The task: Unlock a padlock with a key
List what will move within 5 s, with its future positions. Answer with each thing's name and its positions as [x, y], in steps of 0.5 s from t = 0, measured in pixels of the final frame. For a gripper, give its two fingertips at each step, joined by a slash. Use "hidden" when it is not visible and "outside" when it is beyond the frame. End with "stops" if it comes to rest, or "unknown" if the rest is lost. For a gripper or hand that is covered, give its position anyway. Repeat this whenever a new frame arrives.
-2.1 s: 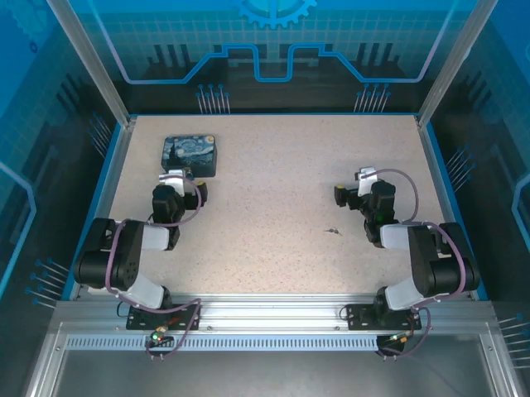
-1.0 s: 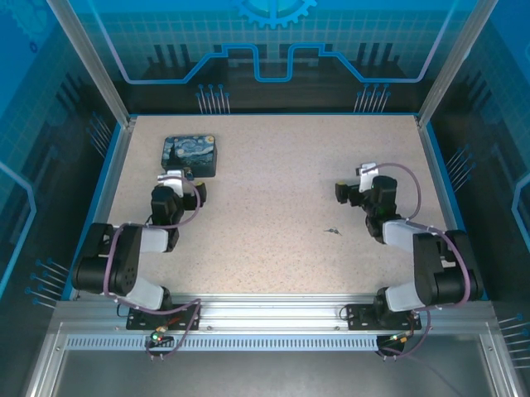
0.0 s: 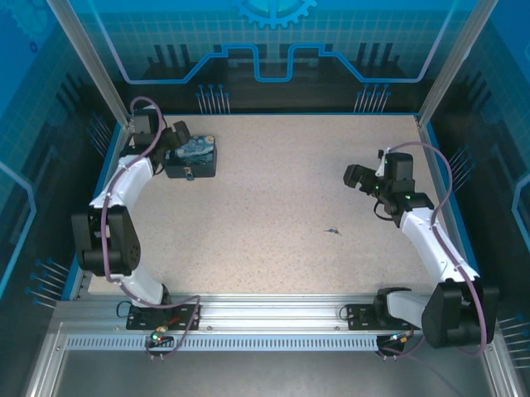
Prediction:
Starry Night tin box: [190, 156] [200, 157] [210, 158] [230, 163] [253, 169] [275, 175] [278, 180] [276, 185] stops
small blue padlock: [189, 175] [198, 175] [208, 175] [229, 180] [254, 187] [279, 193] [281, 199] [277, 206] [274, 209] stops
robot's left gripper: [149, 137]/[177, 128] [144, 147]/[168, 135] [172, 145]/[195, 135] [242, 161]/[267, 158] [235, 170]/[260, 162] [242, 165]/[264, 152] [242, 178]/[263, 165] [242, 184]/[264, 172] [244, 193]/[266, 181] [231, 182]/[253, 170] [232, 185]/[254, 174]
robot's right gripper: [353, 171]/[380, 181] [344, 171]/[370, 181] [341, 171]/[368, 180] [334, 174]/[360, 182] [312, 151]/[335, 163] [289, 157]/[308, 170] [282, 171]/[301, 185] [278, 179]/[297, 192] [281, 181]/[302, 194] [304, 170]/[326, 182] [318, 194]/[342, 202]

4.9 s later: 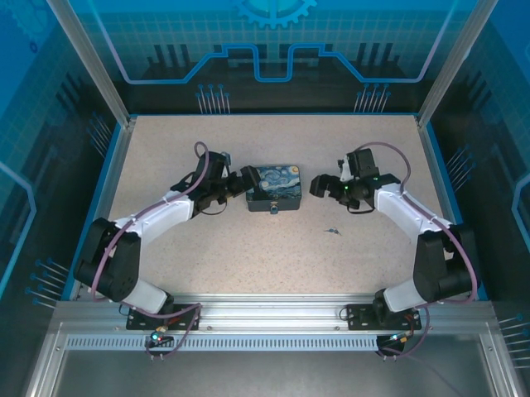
robot's left gripper: [232, 185]/[255, 174] [235, 187]/[257, 176] [245, 189]/[266, 177] [245, 185]/[267, 174] [238, 182]/[260, 171] stops
robot's right gripper: [315, 189]/[339, 197] [320, 212]/[341, 219] [320, 220]/[340, 226] [319, 224]/[338, 228] [314, 233]/[332, 236] [318, 227]/[338, 229] [315, 227]/[335, 229] [314, 234]/[332, 235] [318, 235]/[332, 235] [322, 236]/[331, 235] [321, 234]/[323, 234]

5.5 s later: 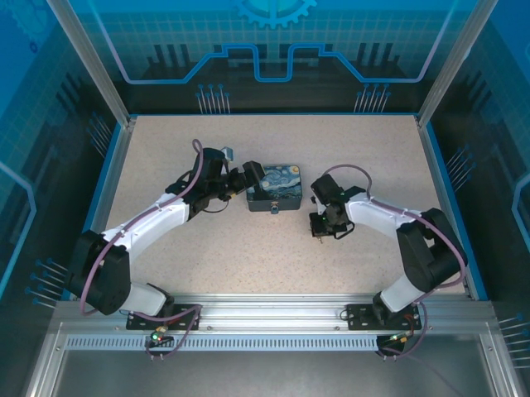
small keys on a ring: [320, 237] [306, 218] [293, 204] [287, 199] [285, 197] [285, 194] [286, 187] [286, 180] [286, 169] [280, 156] [273, 154]
robot's left gripper: [238, 180]/[260, 168] [242, 181]/[263, 169] [258, 179]/[271, 168] [272, 184]/[279, 175] [276, 185]/[281, 179] [280, 185]/[284, 181] [283, 183]/[283, 183] [284, 178]/[284, 178] [282, 158]/[282, 158] [276, 142]/[276, 142] [268, 141]/[268, 141]
robot's right gripper: [319, 231]/[319, 231] [309, 213]/[309, 213] [295, 196]/[295, 196] [287, 194]/[287, 194] [286, 194]/[286, 194] [286, 194]/[286, 194] [284, 193]/[291, 194] [298, 177]/[322, 186] [314, 170]/[335, 184] [286, 159]/[298, 175] [280, 150]/[284, 162]

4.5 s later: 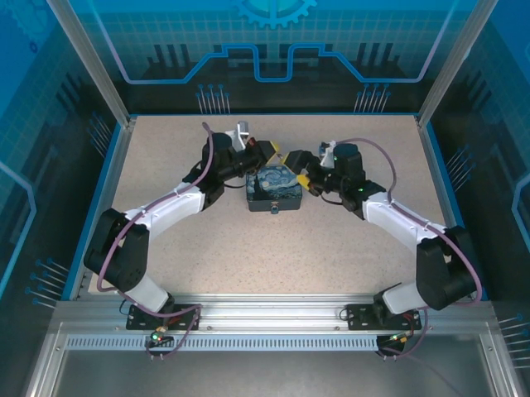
small keys on a ring: [280, 156] [273, 154] [272, 153] [272, 153] [272, 154] [272, 154] [272, 154] [272, 154] [272, 156] [271, 158] [270, 162]
robot's left gripper: [275, 142]/[276, 142] [268, 141]/[268, 141] [267, 140]/[267, 140] [266, 139]/[266, 139] [266, 141]/[266, 140] [266, 141]/[267, 141] [267, 141]/[267, 141] [267, 142]/[267, 142] [268, 143]/[268, 143] [268, 147]/[271, 140] [266, 149]/[271, 139]
robot's right gripper: [285, 159]/[298, 175] [280, 150]/[284, 162] [278, 150]/[280, 158] [279, 148]/[280, 155] [284, 145]/[286, 151] [277, 139]/[279, 146] [274, 144]/[275, 148] [273, 149]/[274, 152] [273, 151]/[273, 153] [273, 154]/[273, 154] [275, 160]/[275, 160]

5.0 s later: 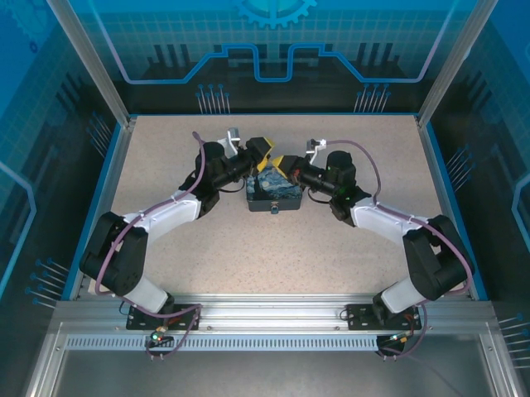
small keys on a ring: [270, 162] [288, 165] [290, 167] [292, 169] [293, 168] [294, 163] [284, 166] [284, 167] [285, 167] [284, 170] [284, 172]
robot's left gripper: [266, 149]/[271, 139] [253, 160]/[264, 147] [248, 207]/[270, 202] [253, 214]/[275, 212] [258, 212]/[279, 211] [256, 206]/[278, 205] [257, 192]/[280, 191] [256, 202]/[279, 203] [261, 201]/[284, 205] [265, 198]/[288, 203] [272, 197]/[294, 201]
robot's right gripper: [275, 160]/[275, 160] [292, 162]/[292, 162] [302, 164]/[302, 164] [299, 163]/[299, 164] [298, 160]/[299, 160] [297, 159]/[297, 160] [287, 165]/[287, 165] [287, 167]/[287, 167] [288, 167]/[288, 167] [287, 168]/[287, 168] [287, 172]/[288, 172]

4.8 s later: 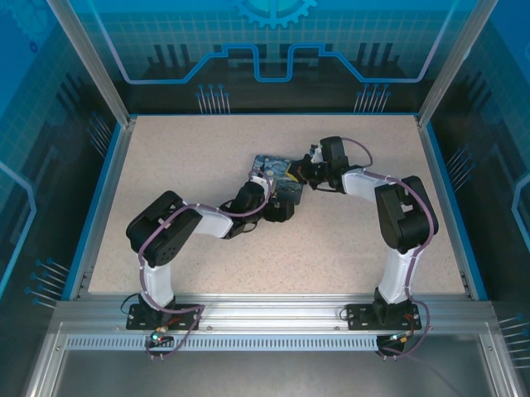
robot's left gripper: [268, 196]/[291, 201] [275, 198]/[297, 201] [278, 197]/[298, 197] [277, 197]/[297, 196] [277, 198]/[295, 194] [277, 193]/[293, 187] [270, 188]/[289, 185] [259, 197]/[282, 196] [263, 194]/[286, 197] [266, 192]/[289, 195] [269, 191]/[291, 194]

